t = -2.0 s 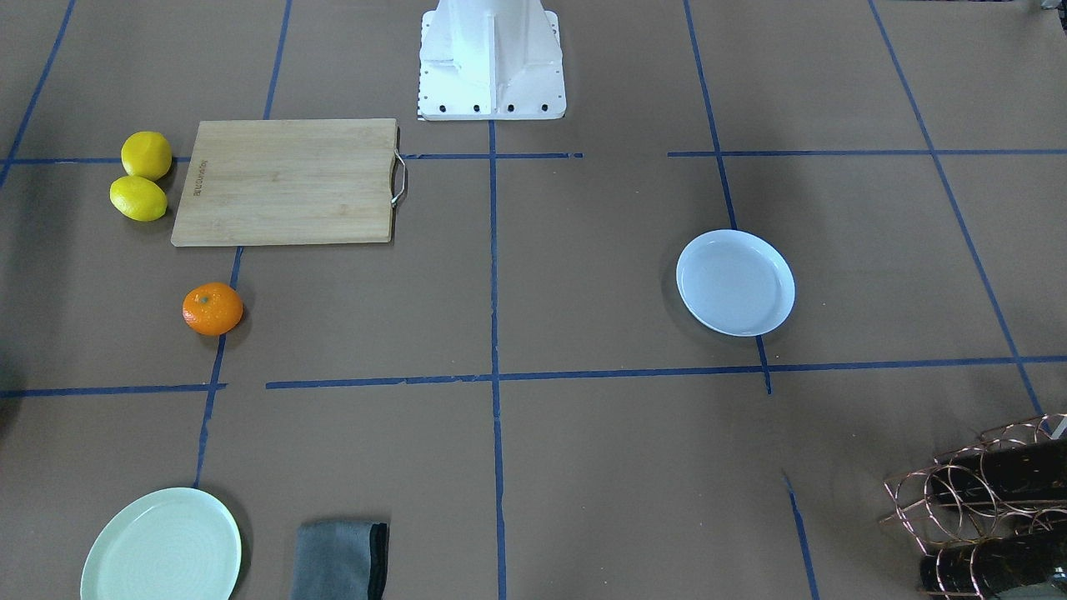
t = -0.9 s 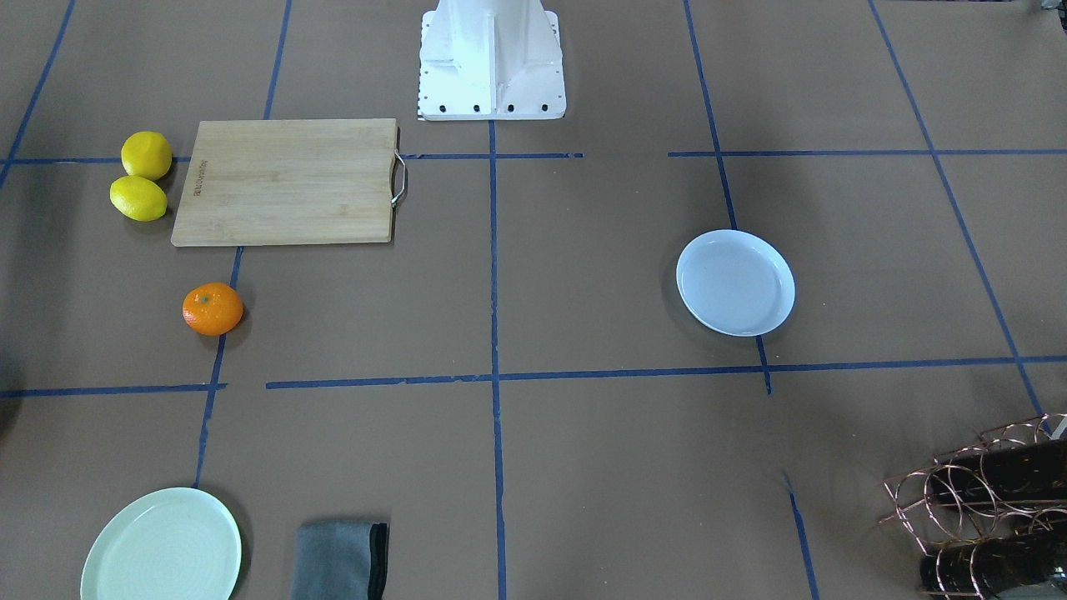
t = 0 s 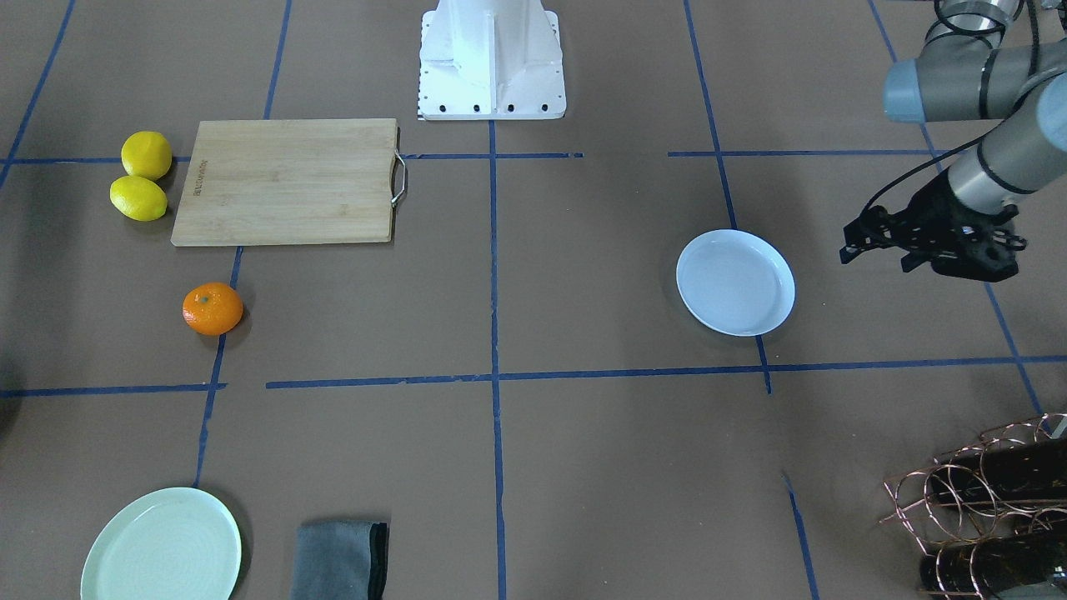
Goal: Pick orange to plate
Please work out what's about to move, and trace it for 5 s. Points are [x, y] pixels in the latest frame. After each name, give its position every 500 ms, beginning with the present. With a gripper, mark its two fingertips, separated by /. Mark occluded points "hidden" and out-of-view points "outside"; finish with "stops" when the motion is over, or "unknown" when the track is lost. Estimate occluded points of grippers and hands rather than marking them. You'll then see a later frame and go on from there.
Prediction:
pale blue plate: [735, 283] [735, 283] [735, 283] [735, 283] [735, 283] [673, 283] [569, 283] [537, 281] [504, 279] [485, 278] [485, 278]
robot's left gripper: [904, 267]/[847, 258] [833, 281]/[780, 276] [816, 285]/[774, 282] [798, 287]/[778, 285] [789, 288]/[780, 287] [739, 285]/[738, 285] [600, 265]/[598, 265] [542, 262]/[541, 262] [543, 263]/[539, 263] [555, 248]/[520, 248] [559, 241]/[523, 240]
robot's right gripper: outside outside outside outside outside outside outside outside outside [63, 281]/outside [193, 301]/[131, 307]

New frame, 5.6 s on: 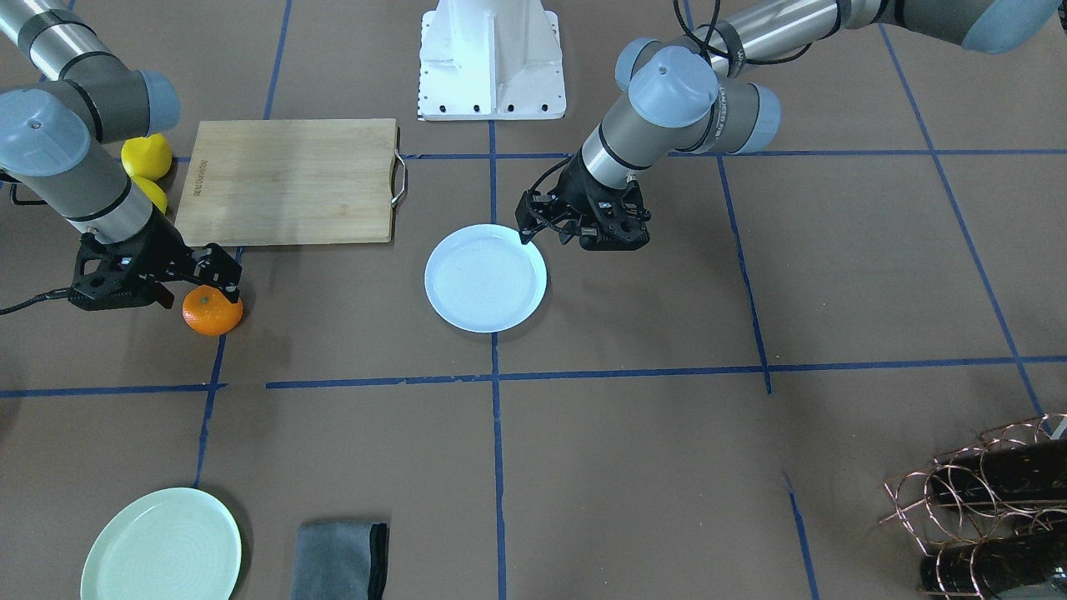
orange: [213, 308] [213, 308] [213, 308] [215, 309] [218, 309] [234, 306] [334, 294] [434, 281] [478, 275] stops
robot's left gripper: [560, 240]/[524, 239] [563, 237]/[527, 236] [566, 236]/[530, 235] [567, 236]/[530, 234] [566, 235]/[530, 233] [565, 234]/[529, 232] [576, 221]/[529, 214] [594, 218]/[541, 211] stops
robot's right gripper: [236, 300]/[176, 305] [234, 304]/[173, 308] [239, 303]/[179, 307] [245, 305]/[185, 309] [248, 313]/[189, 317] [256, 310]/[205, 314] [397, 286]/[348, 288] [498, 278]/[450, 278] [506, 281]/[460, 280] [509, 283]/[459, 281] [510, 265]/[456, 266]

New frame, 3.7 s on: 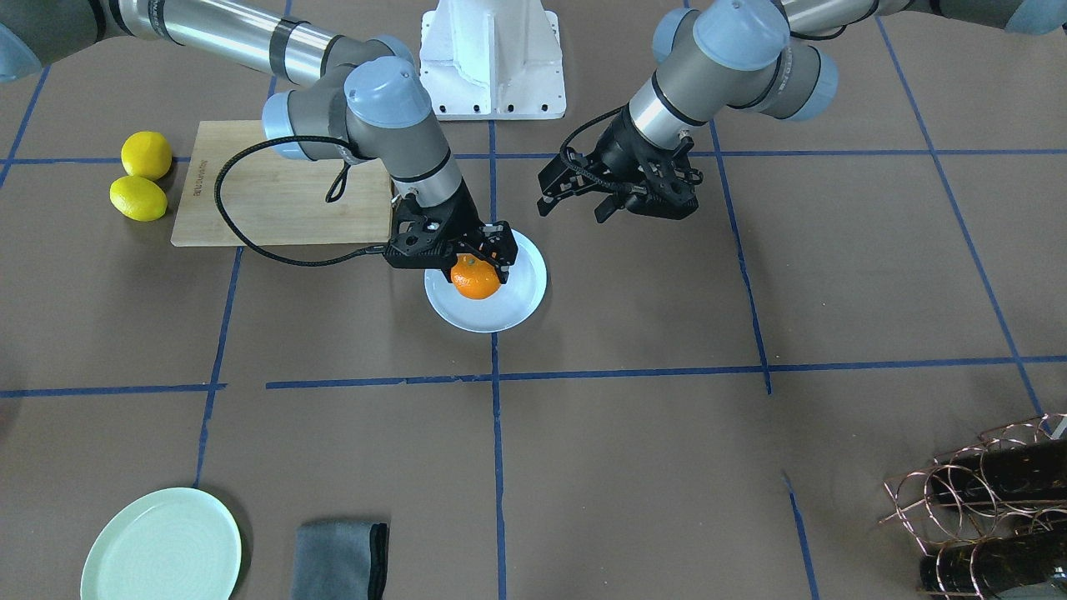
robot's left gripper: [594, 219]/[542, 211] [595, 219]/[543, 212] [595, 219]/[542, 211] [600, 218]/[547, 210] [665, 224]/[613, 213] [874, 258]/[814, 238] outside/[1056, 239] outside outside outside outside
robot's right gripper: [503, 281]/[457, 281] [505, 283]/[459, 282] [513, 279]/[460, 278] [488, 249]/[433, 252] [295, 257]/[238, 260] outside outside outside outside stops

